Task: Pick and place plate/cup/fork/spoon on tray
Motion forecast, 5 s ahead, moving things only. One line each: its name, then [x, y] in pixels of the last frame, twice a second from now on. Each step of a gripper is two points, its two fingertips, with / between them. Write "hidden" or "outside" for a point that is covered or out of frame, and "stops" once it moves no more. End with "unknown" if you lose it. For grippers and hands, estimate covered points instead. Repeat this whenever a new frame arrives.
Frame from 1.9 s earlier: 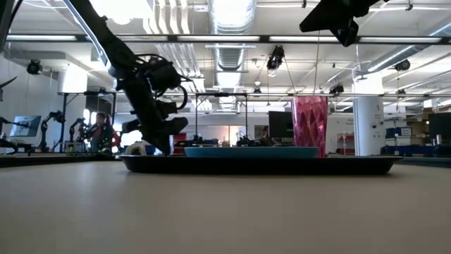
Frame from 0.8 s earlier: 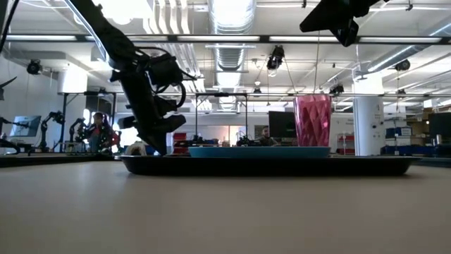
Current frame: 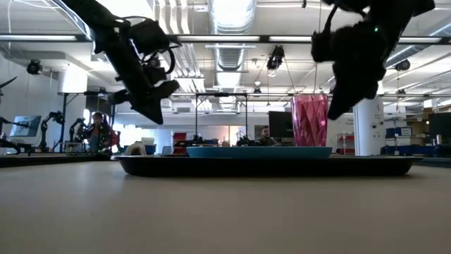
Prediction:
blue plate: [259, 152] [260, 152] [262, 152] [264, 150] [273, 151] [278, 152] stops
robot's left gripper: [161, 121]/[161, 121] [158, 120]/[158, 120] [158, 119]/[158, 119] [158, 119]/[158, 119] [158, 119]/[158, 119] [163, 119]/[163, 119] [162, 136]/[162, 136] [177, 156]/[177, 156] [167, 160]/[167, 160] [170, 159]/[170, 159] [171, 160]/[171, 160]
robot's right gripper: [333, 115]/[333, 115] [324, 144]/[324, 144] [329, 128]/[329, 128] [326, 146]/[326, 146] [340, 148]/[340, 148] [307, 88]/[307, 88] [284, 12]/[284, 12] outside stops

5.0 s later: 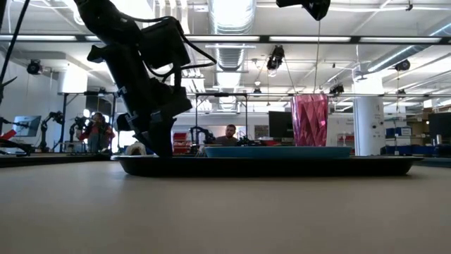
black tray: [267, 166] [267, 166] [267, 166] [268, 166] [272, 166] [273, 166] [277, 166] [280, 166] stops
blue plate: [278, 152] [278, 152] [278, 152] [278, 152] [283, 152] [283, 152] [287, 152] [290, 152] stops
robot's left gripper: [171, 160]/[171, 160] [171, 160]/[171, 160] [175, 159]/[175, 159] [175, 167]/[175, 167] [191, 155]/[191, 155] [182, 160]/[182, 160] [194, 163]/[194, 163] [192, 158]/[192, 158] [170, 160]/[170, 160] [168, 152]/[168, 152] [162, 153]/[162, 153]

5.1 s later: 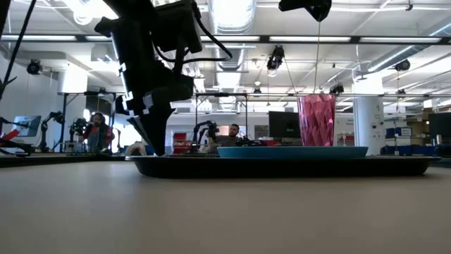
robot's left gripper: [161, 153]/[161, 153] [191, 143]/[191, 143] [203, 143]/[203, 143] [209, 137]/[209, 137] [216, 151]/[216, 151] [222, 137]/[222, 137] [213, 145]/[213, 145] [209, 149]/[209, 149] [209, 149]/[209, 149] [199, 156]/[199, 156] [200, 145]/[200, 145]

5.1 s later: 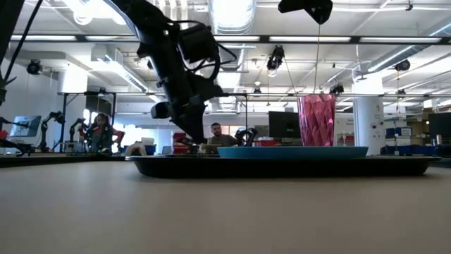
blue plate: [292, 152] [292, 152] [292, 152] [295, 152] [303, 152] stops
robot's left gripper: [202, 140]/[202, 140] [207, 146]/[207, 146] [210, 148]/[210, 148] [216, 159]/[216, 159] [219, 155]/[219, 155] [221, 156]/[221, 156] [208, 165]/[208, 165] [203, 155]/[203, 155] [223, 141]/[223, 141] [216, 147]/[216, 147] [223, 153]/[223, 153]
robot's right gripper: [282, 5]/[282, 5] [282, 5]/[282, 5] [281, 4]/[281, 4] outside outside outside outside outside outside outside outside

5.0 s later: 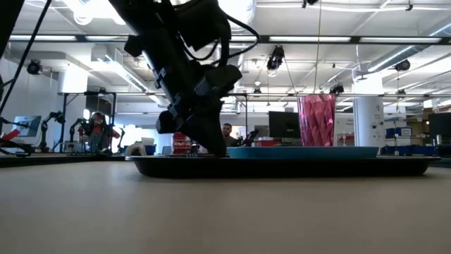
black tray: [283, 167] [282, 167] [282, 167] [266, 167] stops
blue plate: [303, 152] [303, 152] [303, 152] [290, 152] stops
robot's left gripper: [223, 153]/[223, 153] [226, 159]/[226, 159] [220, 172]/[220, 172] [191, 162]/[191, 162] [189, 153]/[189, 153] [196, 159]/[196, 159] [189, 164]/[189, 164] [168, 167]/[168, 167] [201, 144]/[201, 144] [239, 125]/[239, 125] [236, 151]/[236, 151]

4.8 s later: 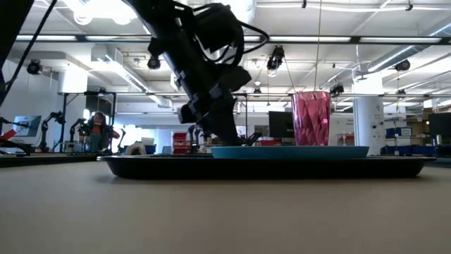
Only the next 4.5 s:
blue plate: [290, 152] [289, 152] [278, 152] [273, 152] stops
robot's left gripper: [236, 142]/[236, 142] [229, 155]/[229, 155] [224, 147]/[224, 147] [209, 106]/[209, 106] [149, 59]/[149, 59] [124, 59]/[124, 59] [114, 53]/[114, 53] [114, 57]/[114, 57] [149, 110]/[149, 110] [178, 141]/[178, 141]
robot's right gripper: outside outside outside outside [230, 15]/[230, 15] [168, 47]/[168, 47] [158, 98]/[158, 99] [177, 103]/[177, 103] outside outside

